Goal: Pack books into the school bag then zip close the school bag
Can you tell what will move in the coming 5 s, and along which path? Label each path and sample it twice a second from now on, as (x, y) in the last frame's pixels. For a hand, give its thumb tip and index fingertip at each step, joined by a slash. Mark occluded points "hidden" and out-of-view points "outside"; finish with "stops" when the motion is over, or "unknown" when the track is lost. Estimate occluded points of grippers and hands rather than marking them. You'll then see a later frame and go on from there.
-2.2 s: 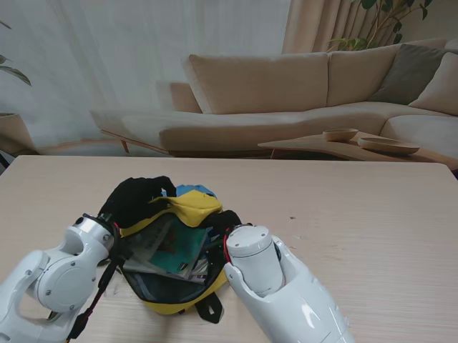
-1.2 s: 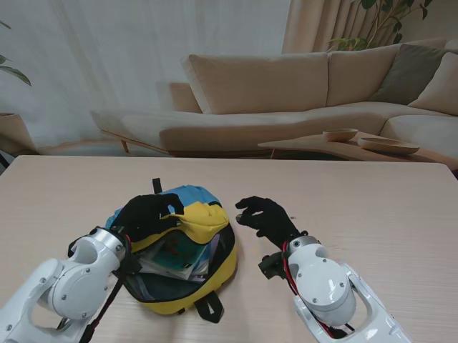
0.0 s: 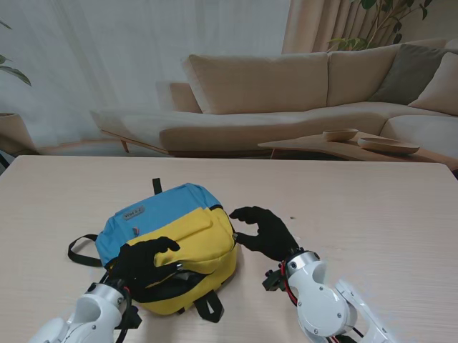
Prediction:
left hand: (179, 266)/(177, 249) (147, 272)/(145, 247) (134, 276)/(132, 248) (119, 282)/(118, 259) (111, 288)/(107, 269) (107, 291)/(100, 278) (105, 292)/(97, 284) (102, 292)/(97, 282) (100, 298)/(99, 287) (104, 303)/(100, 293) (104, 306)/(97, 288)
right hand: (235, 237)/(230, 216) (207, 259)/(197, 231) (175, 284)/(167, 253) (172, 295)/(165, 267) (174, 294)/(168, 267) (176, 294)/(170, 267) (176, 296)/(170, 268) (177, 297)/(170, 269) (176, 296)/(170, 269) (176, 296)/(169, 269) (171, 291)/(166, 266)

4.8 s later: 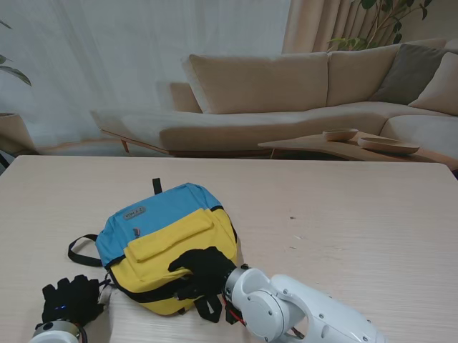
left hand: (102, 307)/(97, 289) (107, 303)/(98, 284) (104, 303)/(92, 288) (106, 313)/(94, 294) (104, 312)/(97, 291) (122, 319)/(113, 297) (150, 336)/(142, 310) (170, 340)/(165, 313) (155, 326)/(149, 302) (144, 318)/(139, 296) (138, 314)/(133, 293)
right hand: (175, 296)/(169, 269) (164, 284)/(160, 260) (159, 286)/(160, 267) (159, 285)/(161, 267) (157, 282)/(162, 273) (150, 270)/(157, 274) (148, 270)/(156, 274) (147, 270)/(155, 275) (151, 275)/(155, 278) (164, 297)/(151, 287) (166, 314)/(145, 296)

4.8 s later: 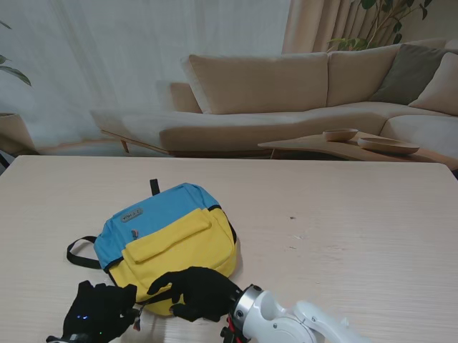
left hand: (137, 313)/(132, 292) (139, 315)/(134, 295) (139, 316)/(133, 296) (142, 312)/(137, 291) (141, 312)/(138, 290) (141, 309)/(142, 287) (140, 310)/(148, 281) (134, 312)/(147, 281) (127, 306)/(137, 288) (121, 300)/(129, 294) (121, 301)/(128, 293)
right hand: (172, 309)/(149, 292) (156, 321)/(139, 302) (155, 323)/(136, 306) (155, 324)/(140, 304) (152, 329)/(139, 317) (149, 331)/(139, 322) (150, 330)/(143, 318) (157, 324)/(153, 314) (170, 313)/(170, 308) (187, 301)/(190, 298) (212, 289)/(215, 284)

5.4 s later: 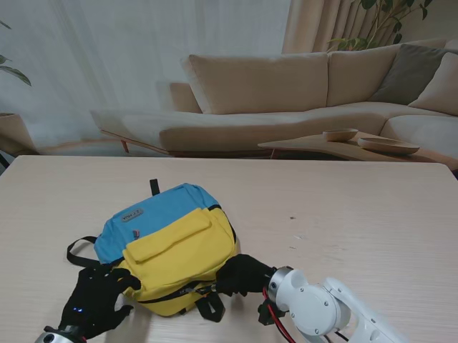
blue and yellow school bag: (167, 249) (167, 249) (167, 248) (163, 251) (158, 255) (159, 256) (158, 255) (157, 260) (156, 264) stops
left hand: (131, 308)/(138, 287) (152, 294)/(159, 278) (159, 287)/(166, 274) (139, 291)/(148, 278) (118, 296)/(130, 283) (163, 298)/(175, 276) (172, 285)/(182, 276) (167, 293)/(178, 283) (163, 303)/(175, 289) (167, 278)/(175, 251) (176, 230)/(179, 201)
right hand: (215, 288)/(218, 284) (214, 288)/(217, 283) (223, 279)/(225, 275) (234, 263)/(237, 263) (242, 248)/(247, 252) (240, 250)/(245, 255) (238, 247)/(243, 252) (231, 236)/(236, 240) (224, 225)/(228, 228) (229, 214)/(227, 205) (238, 213)/(234, 191)

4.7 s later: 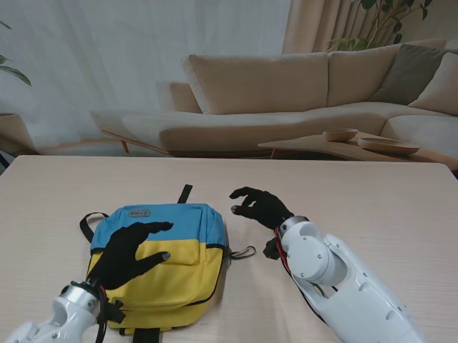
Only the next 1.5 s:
left hand: (167, 255)/(172, 225) (182, 210)/(184, 182) (200, 211)/(202, 183) (206, 214)/(207, 187)
right hand: (233, 209)/(230, 197) (242, 217)/(238, 187) (246, 219)/(244, 185) (250, 219)/(249, 185)

